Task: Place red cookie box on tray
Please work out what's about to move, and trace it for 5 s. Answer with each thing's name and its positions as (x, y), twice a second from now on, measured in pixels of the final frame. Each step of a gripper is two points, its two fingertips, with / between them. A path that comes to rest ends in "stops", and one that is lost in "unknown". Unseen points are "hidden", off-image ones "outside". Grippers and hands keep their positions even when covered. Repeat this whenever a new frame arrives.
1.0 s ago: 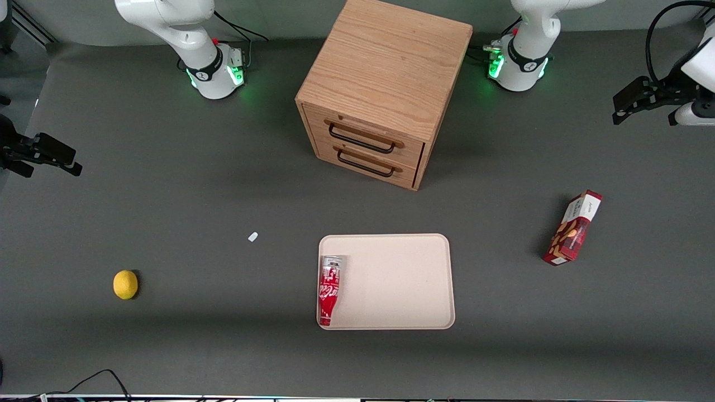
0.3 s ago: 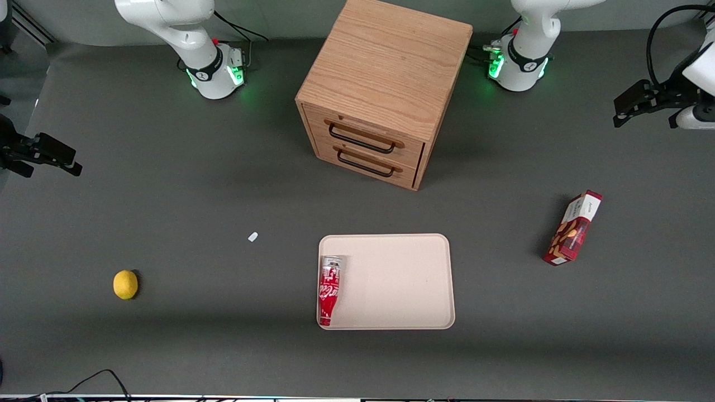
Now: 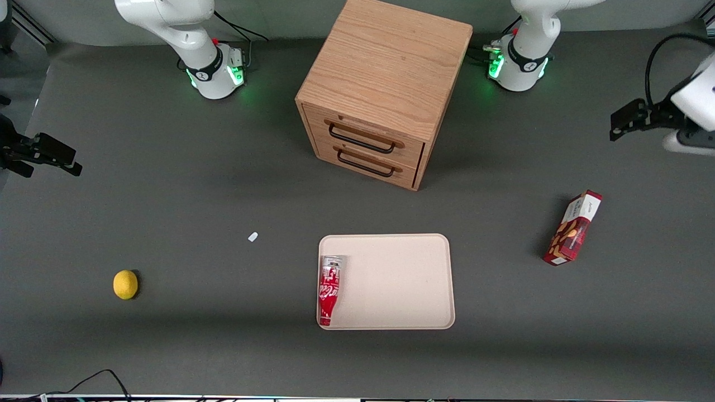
red cookie box: (573, 228) (573, 228) (573, 228) (573, 228) (573, 228) (574, 229) (587, 230) (616, 222) (584, 215) (524, 238) (462, 263)
gripper: (613, 137)/(662, 142) (610, 188)/(655, 197) (585, 207)/(622, 218) (564, 220)/(596, 232) (560, 225)/(587, 235) (569, 230)/(575, 232) (582, 232)/(586, 233) (616, 225)/(622, 227) (584, 218)/(590, 219) (505, 239)/(511, 239) (447, 273)/(452, 273)

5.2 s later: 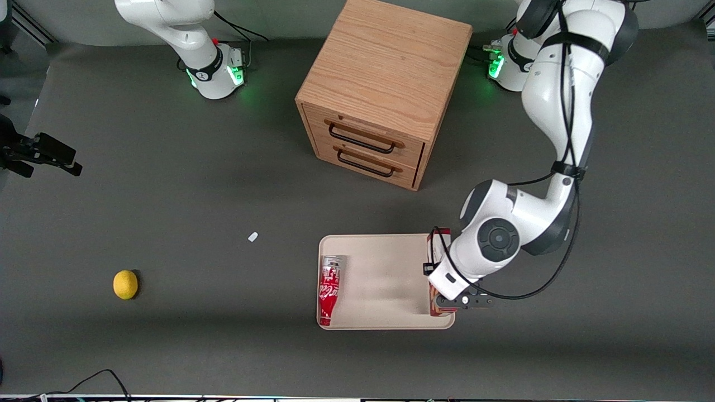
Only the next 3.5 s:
gripper: (439, 275)/(444, 275) (439, 277)/(444, 277) (437, 282)/(450, 282) (427, 286)/(459, 286) (429, 288)/(462, 289) (478, 280)/(516, 275) (560, 226)/(602, 218) (619, 154)/(669, 149)

